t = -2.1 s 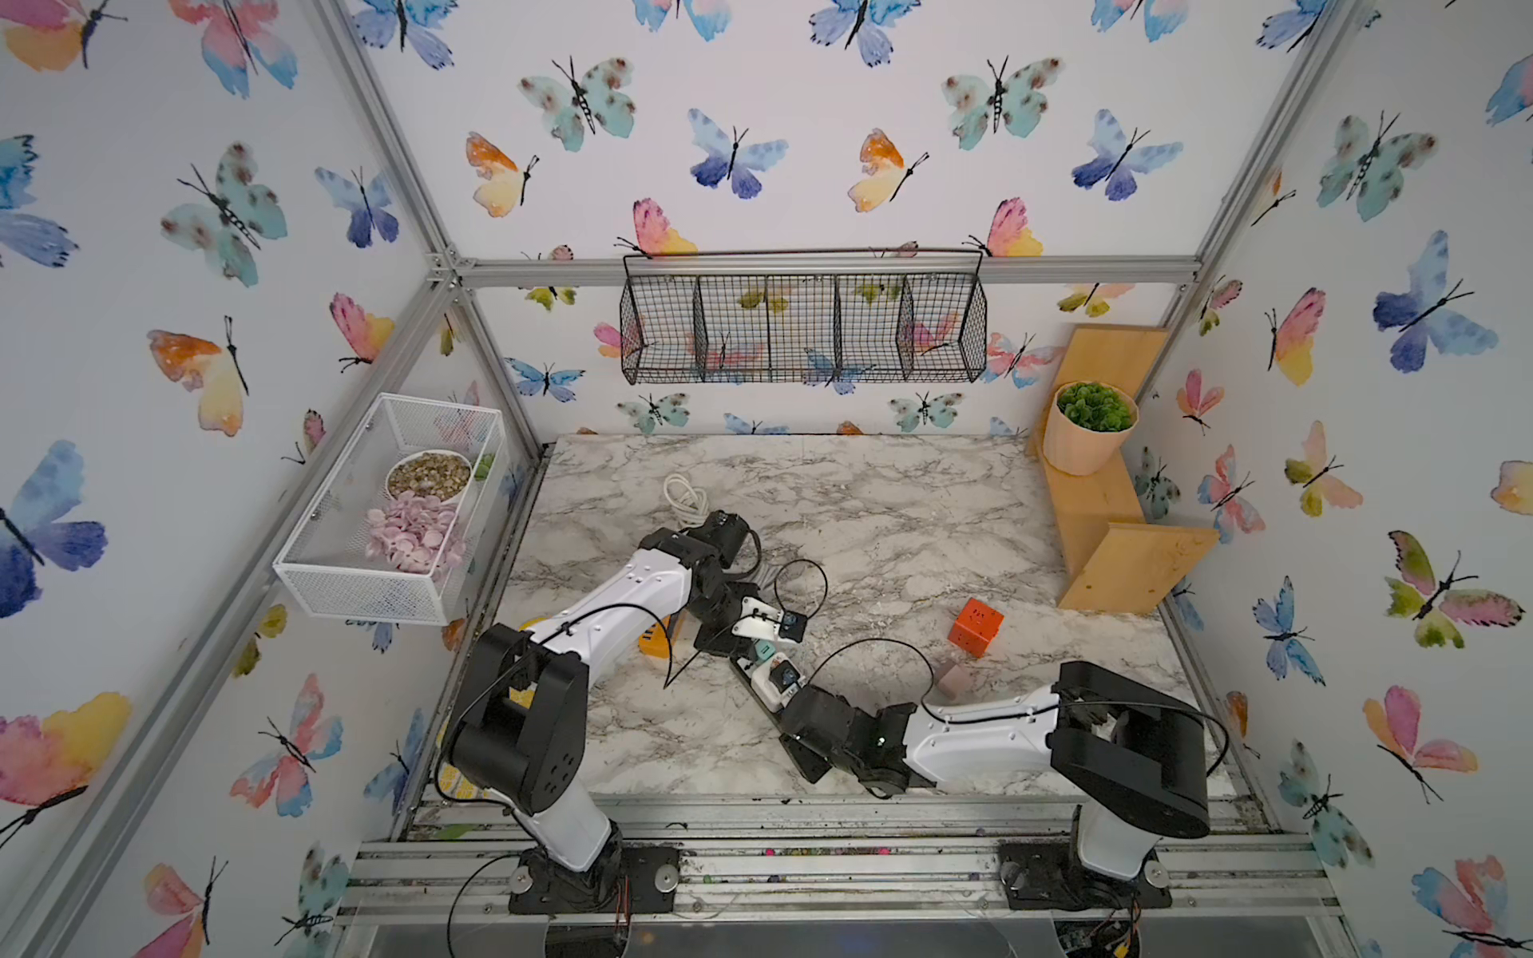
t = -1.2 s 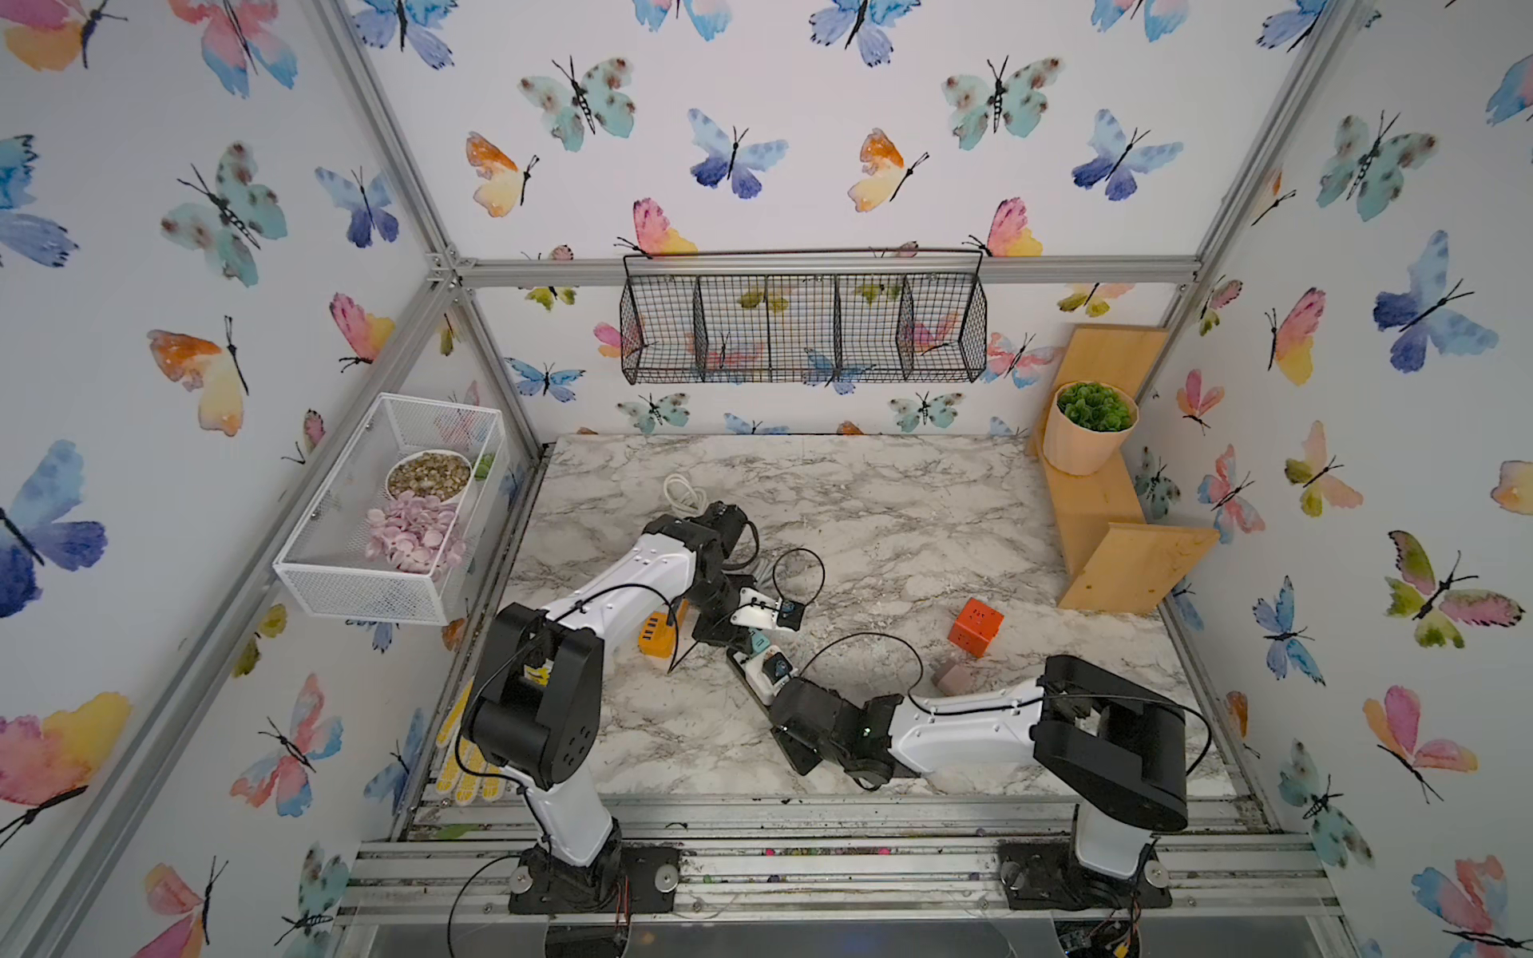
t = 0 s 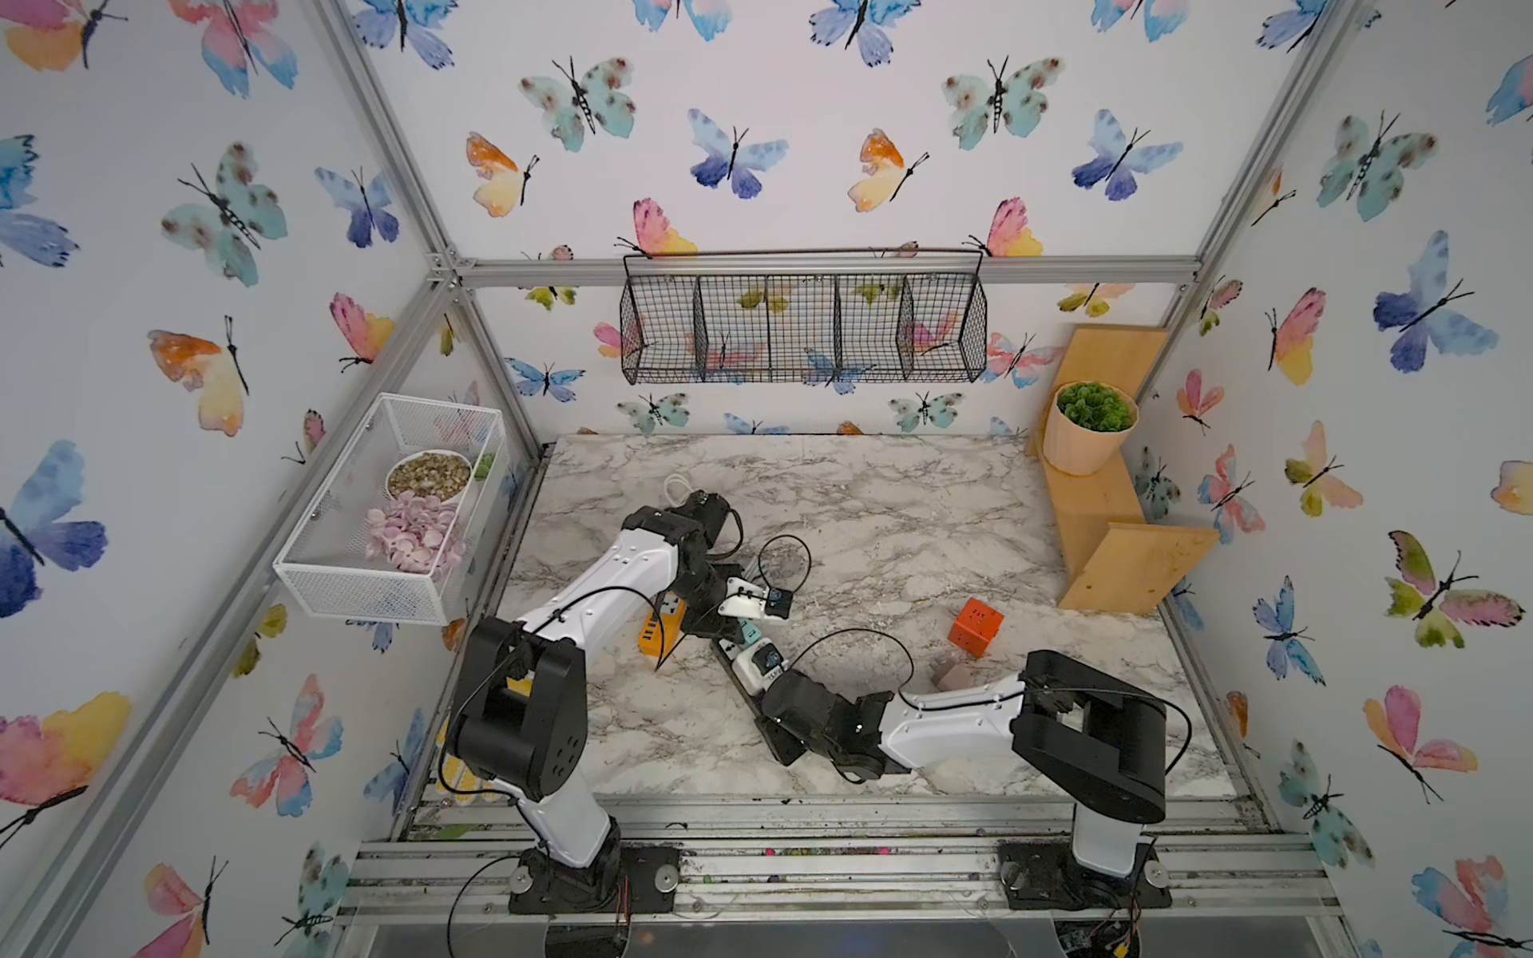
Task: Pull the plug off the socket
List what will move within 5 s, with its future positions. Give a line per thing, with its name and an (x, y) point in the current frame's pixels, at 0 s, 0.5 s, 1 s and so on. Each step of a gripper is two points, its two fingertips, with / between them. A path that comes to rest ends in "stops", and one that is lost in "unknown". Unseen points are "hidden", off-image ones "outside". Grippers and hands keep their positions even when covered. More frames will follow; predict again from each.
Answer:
teal plug adapter: (747, 637) (776, 671) (784, 674) (789, 677) (792, 676) (790, 680) hidden hidden hidden hidden hidden
white cube plug adapter: (762, 663) (795, 695) (802, 697) (813, 698) stops
black power strip: (757, 685) (790, 714) (800, 718) (811, 718) stops
left gripper: (716, 647)/(743, 627) (750, 678)/(771, 659) (759, 685)/(778, 663) (767, 685)/(787, 663) (775, 682)/(790, 655) (771, 649)/(777, 613) (683, 601)/(719, 577) (678, 649)/(711, 618) (683, 673)/(719, 644) stops
right gripper: (769, 733)/(798, 716) (807, 757)/(836, 740) (800, 757)/(831, 739) (796, 757)/(826, 734) (814, 742)/(848, 733) (821, 710)/(846, 740) (769, 690)/(798, 668) (771, 695)/(802, 673) (776, 692)/(805, 671) (774, 688)/(802, 666) (780, 655)/(807, 638)

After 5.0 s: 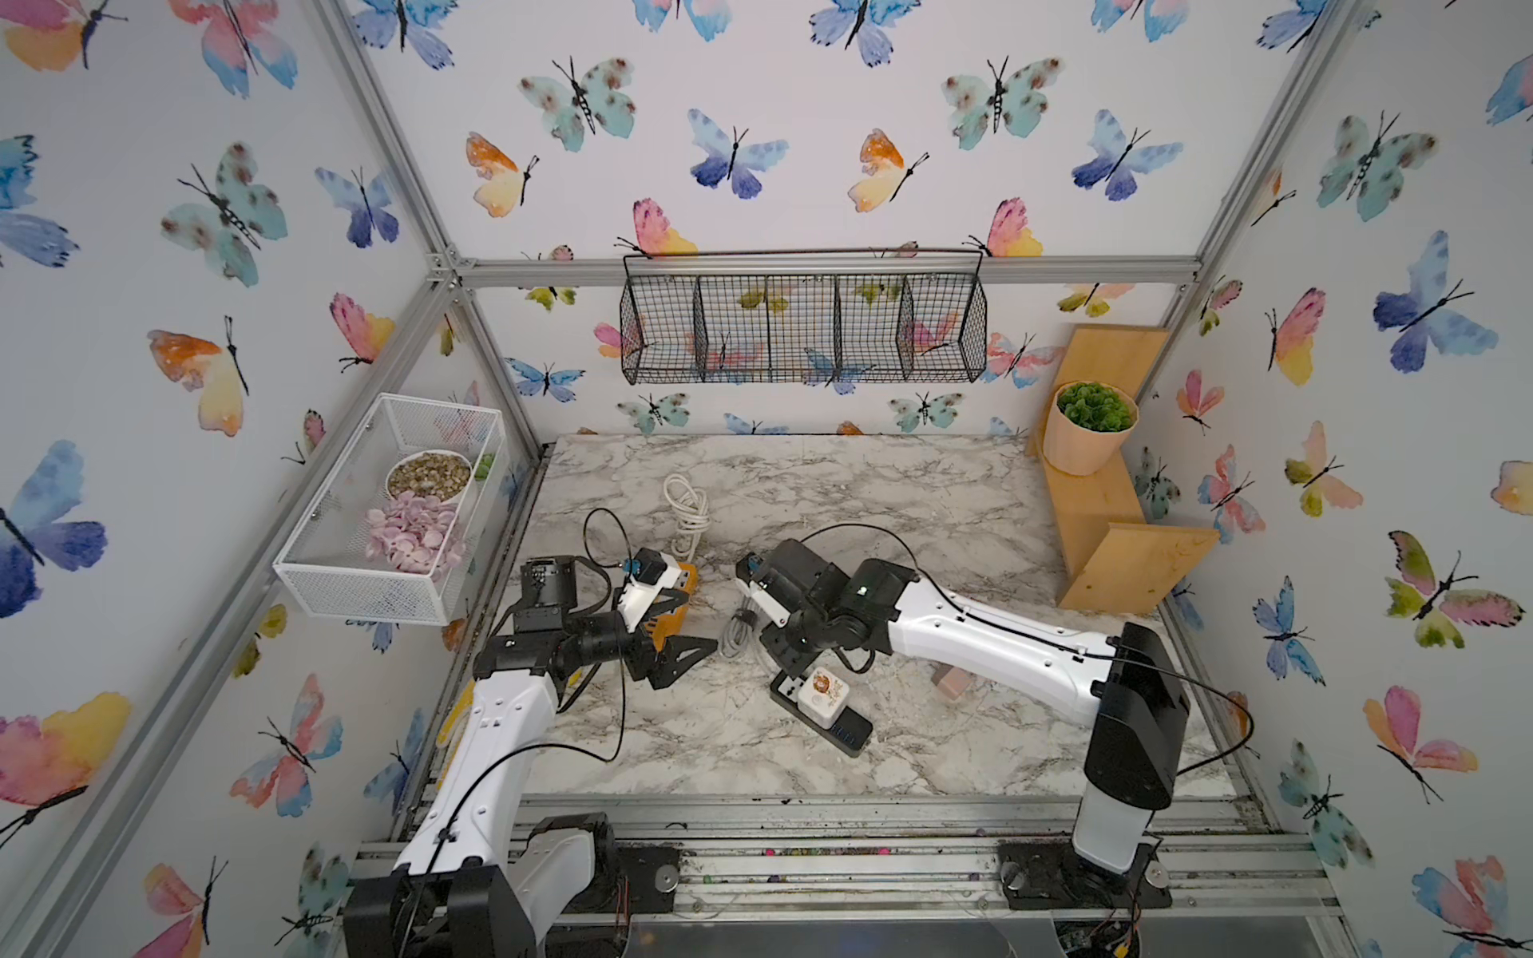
teal plug adapter: hidden (913, 596) (916, 583) (919, 569) stops
left gripper: (683, 673)/(719, 644) (723, 661)/(695, 613) (724, 669)/(700, 619) (725, 678)/(705, 626) (726, 680)/(707, 627) (722, 669)/(708, 632) (723, 657)/(714, 638) (754, 664)/(748, 647) (781, 678)/(775, 663) (792, 695)/(790, 675) (777, 720)/(780, 690)
right gripper: (771, 659)/(800, 642) (903, 604)/(908, 582) (905, 589)/(914, 567) (907, 574)/(921, 552) (915, 559)/(929, 533) (865, 601)/(882, 595) (801, 658)/(824, 680) (795, 687)/(824, 712) (805, 698)/(836, 724) (813, 705)/(846, 729) (814, 708)/(845, 701)

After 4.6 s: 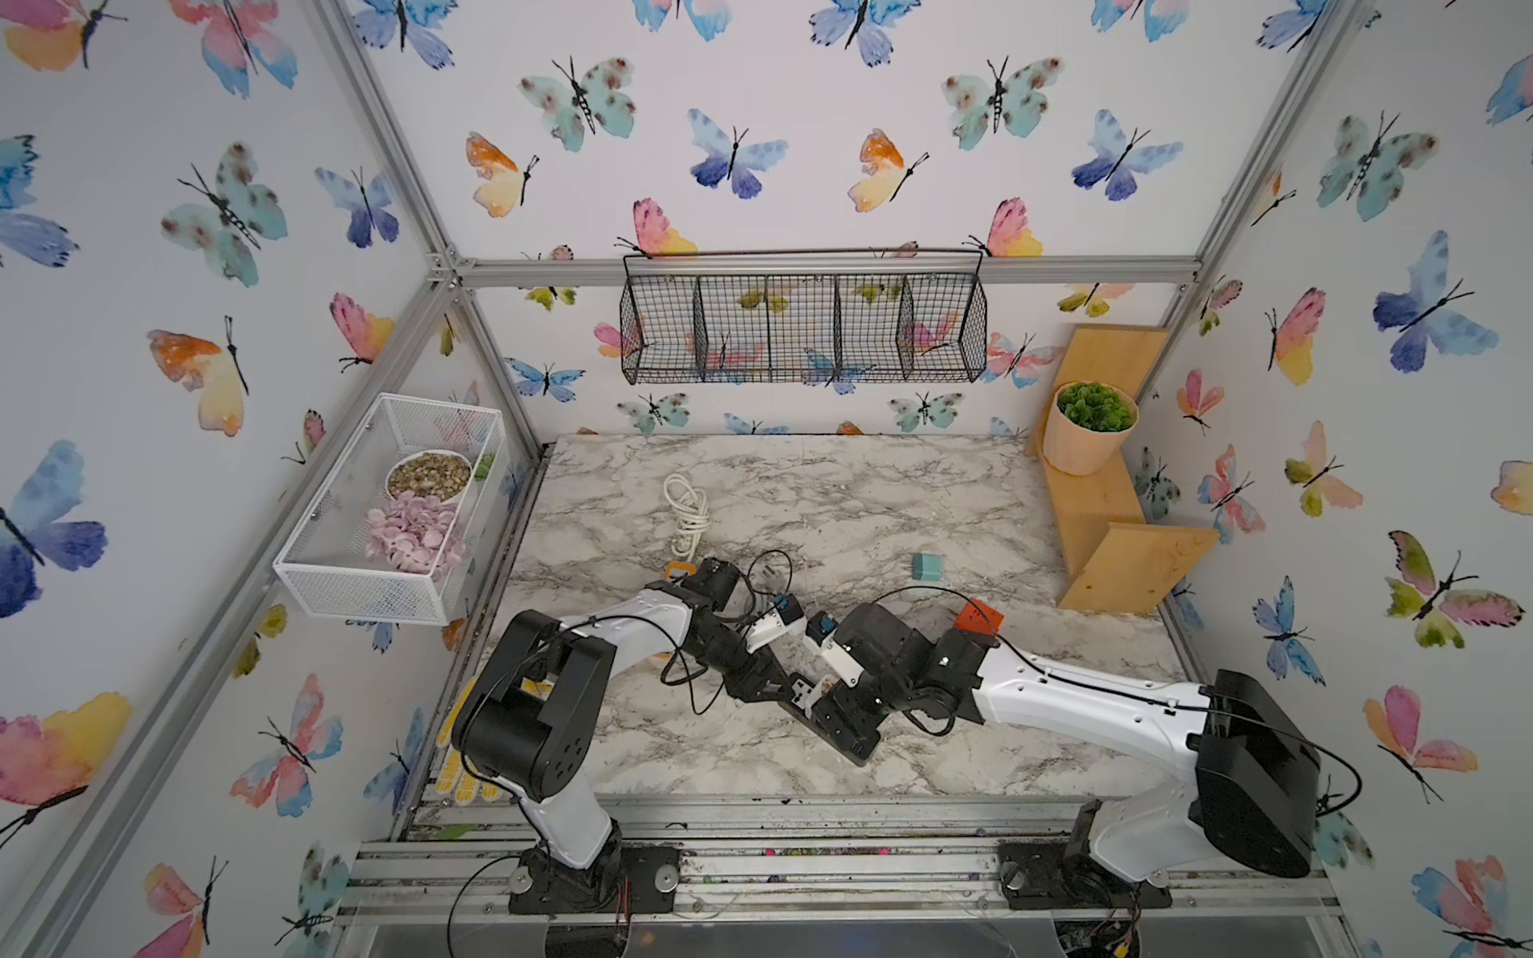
left gripper: (793, 699)/(793, 678) (771, 727)/(775, 694) (768, 727)/(785, 691) (780, 724)/(800, 686) (785, 723)/(804, 683) (778, 698)/(801, 667) (777, 689)/(785, 655) (777, 707)/(790, 668) (778, 706)/(794, 668) (783, 704)/(798, 668) (766, 677)/(792, 662)
right gripper: (814, 707)/(848, 730) (814, 709)/(844, 691) (816, 713)/(845, 684) (826, 691)/(861, 710) (836, 681)/(870, 720) (833, 682)/(864, 717) (824, 700)/(853, 711) (817, 710)/(845, 690) stops

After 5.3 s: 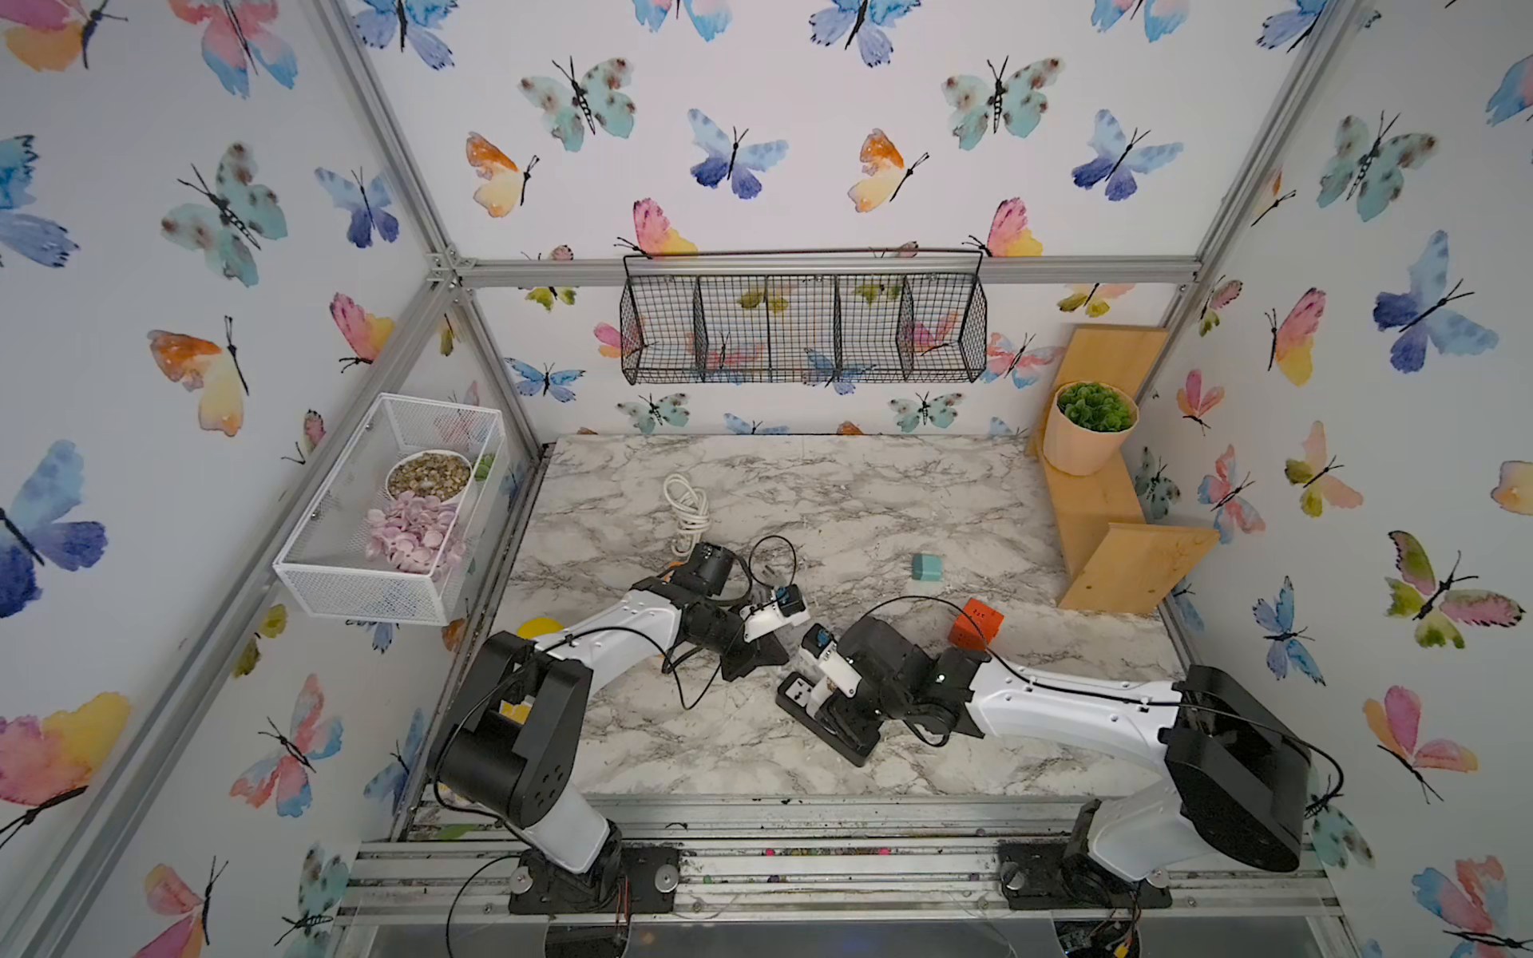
white cube plug adapter: (829, 704) (829, 704) (829, 704) (833, 704) (841, 704) (853, 707) stops
black power strip: (829, 718) (829, 718) (826, 718) (832, 720) (841, 721) (853, 721) stops
left gripper: (750, 673)/(788, 661) (771, 685)/(798, 673) (778, 692)/(805, 675) (787, 697)/(812, 678) (795, 699)/(822, 680) (807, 702)/(834, 683) (817, 704)/(844, 685) stops
right gripper: (817, 711)/(843, 690) (817, 711)/(843, 690) (817, 711)/(843, 690) (823, 713)/(848, 690) (831, 714)/(855, 690) (843, 716)/(867, 692) stops

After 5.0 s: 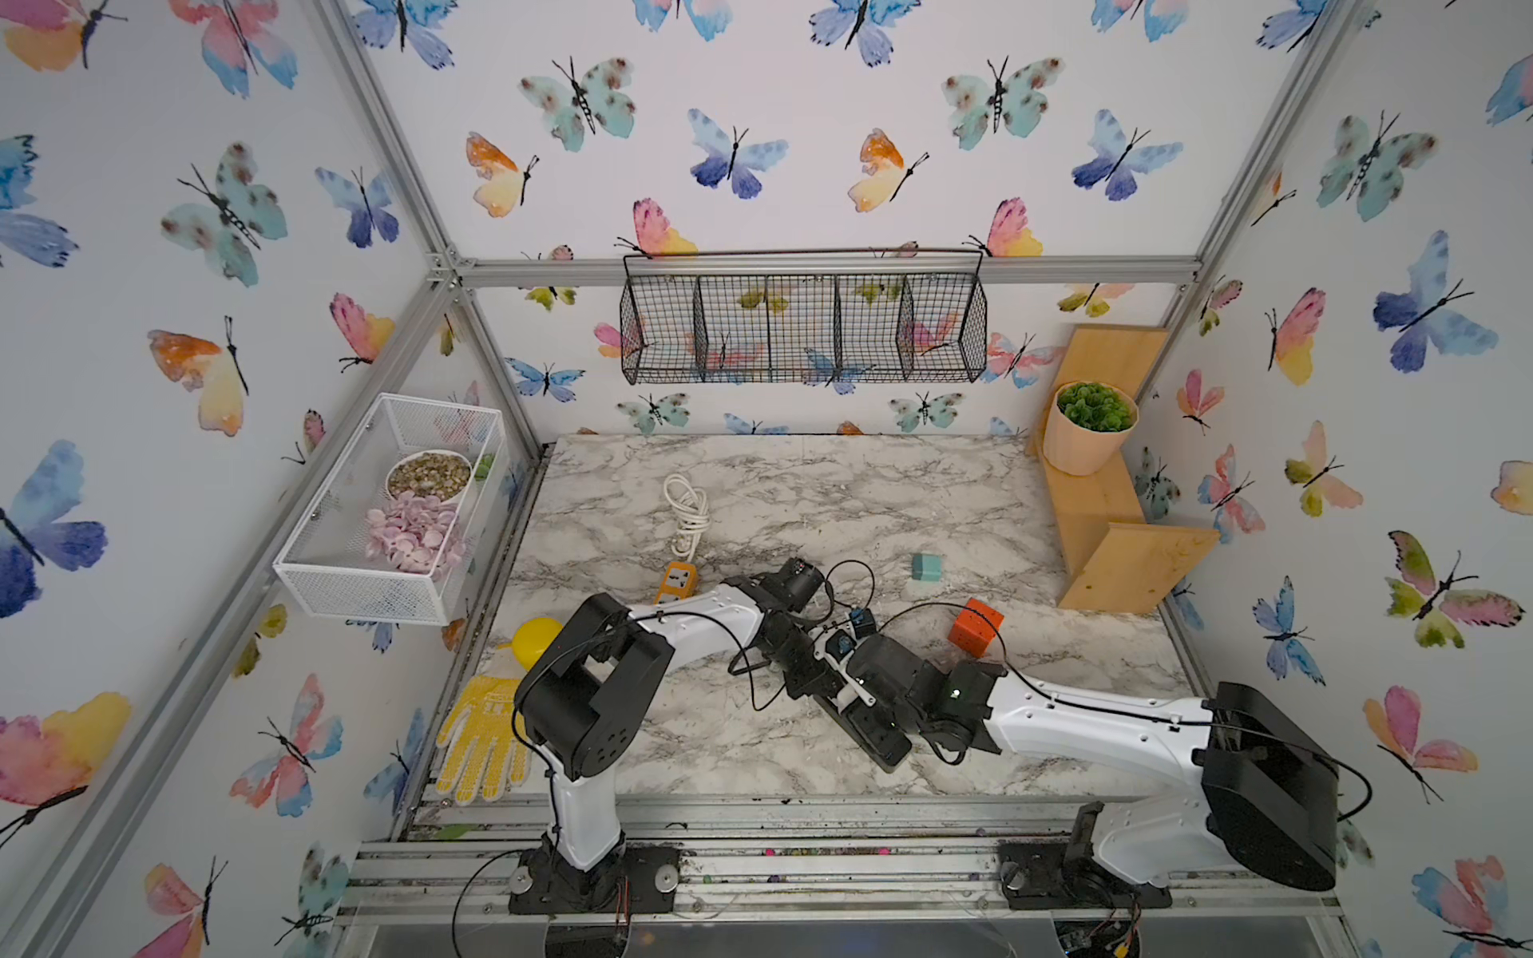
white cube plug adapter: (860, 702) (870, 704) (868, 701) (867, 698) (862, 692) (847, 678) (821, 649) (845, 650) (876, 653) (900, 635) (913, 618)
black power strip: (862, 718) (870, 723) (868, 721) (867, 719) (864, 716) (860, 714) (858, 713) (848, 711) (826, 709) stops
left gripper: (819, 699)/(846, 680) (826, 704)/(853, 685) (825, 702)/(852, 683) (824, 700)/(851, 681) (822, 697)/(848, 678) (819, 695)/(846, 675) (818, 694)/(844, 675) (806, 688)/(834, 669) (771, 671)/(807, 650) (721, 659)/(757, 629) (687, 678)/(728, 637)
right gripper: (850, 711)/(874, 687) (860, 716)/(884, 690) (859, 713)/(883, 687) (858, 710)/(882, 684) (851, 704)/(876, 677) (835, 692)/(862, 664) (803, 673)/(838, 637) (823, 674)/(862, 639) (852, 674)/(890, 641) (884, 653)/(896, 623) (905, 632)/(898, 606)

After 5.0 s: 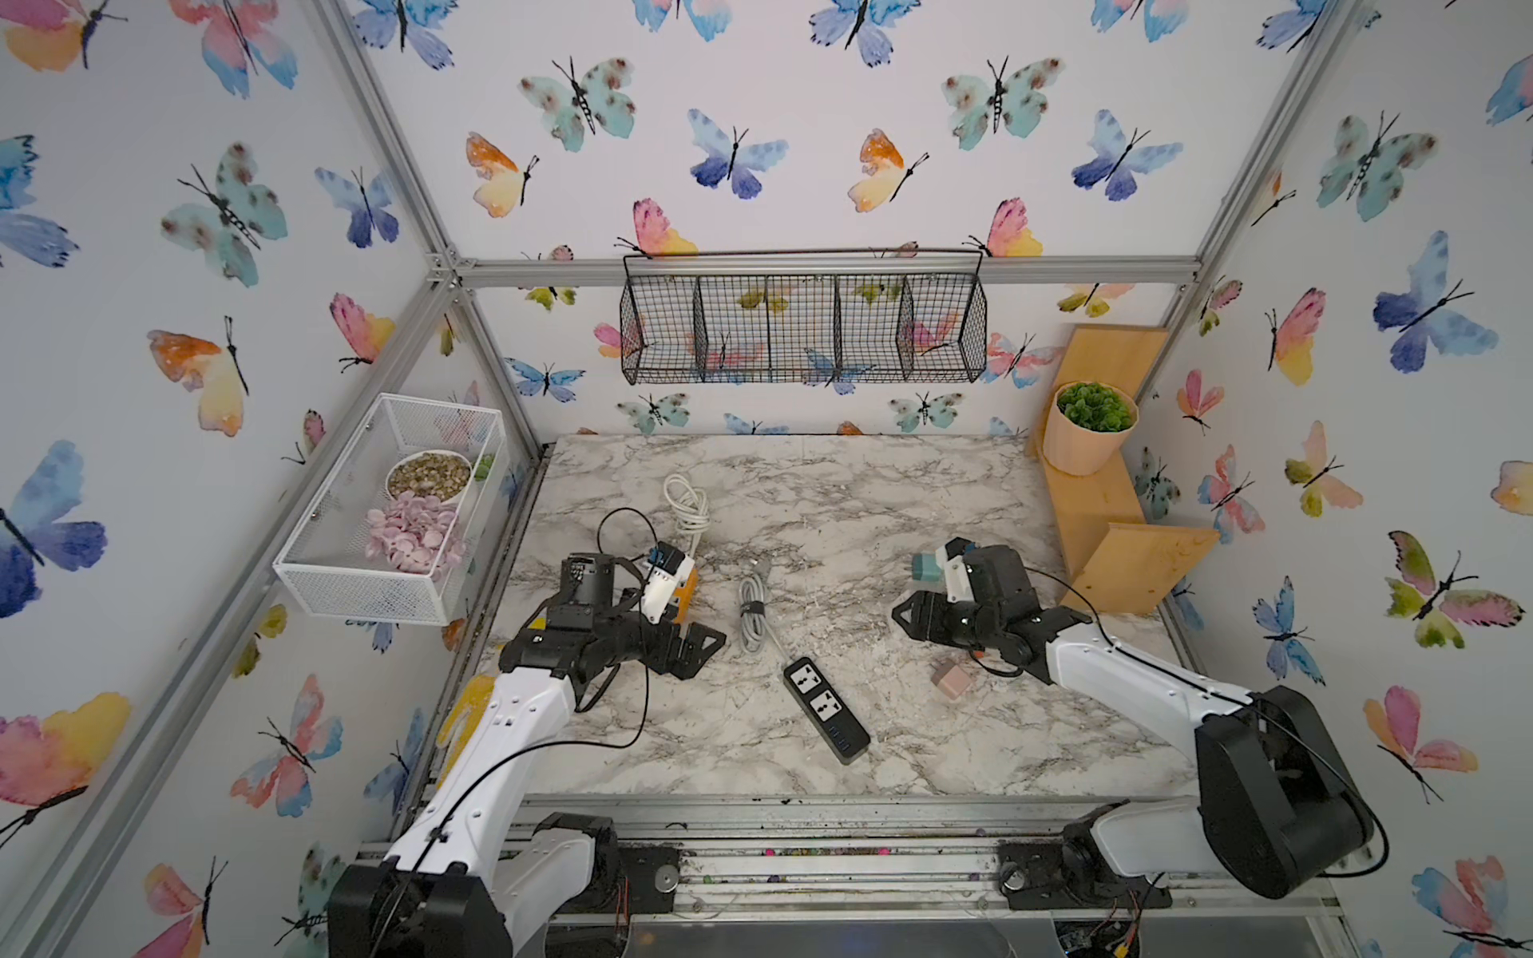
left gripper: (687, 678)/(728, 637) (692, 683)/(738, 642) (692, 683)/(738, 642) (692, 683)/(738, 642) (692, 683)/(738, 642) (692, 683)/(738, 642) (690, 679)/(734, 636) (667, 676)/(697, 633) (663, 674)/(691, 624) (669, 669)/(692, 615) (671, 659)/(681, 602)
right gripper: (905, 632)/(898, 606) (896, 623)/(891, 599) (881, 616)/(891, 592) (881, 612)/(891, 588) (881, 601)/(893, 575) (901, 585)/(893, 557) (930, 622)/(911, 588) (958, 657)/(940, 616) (965, 663)/(946, 614) stops

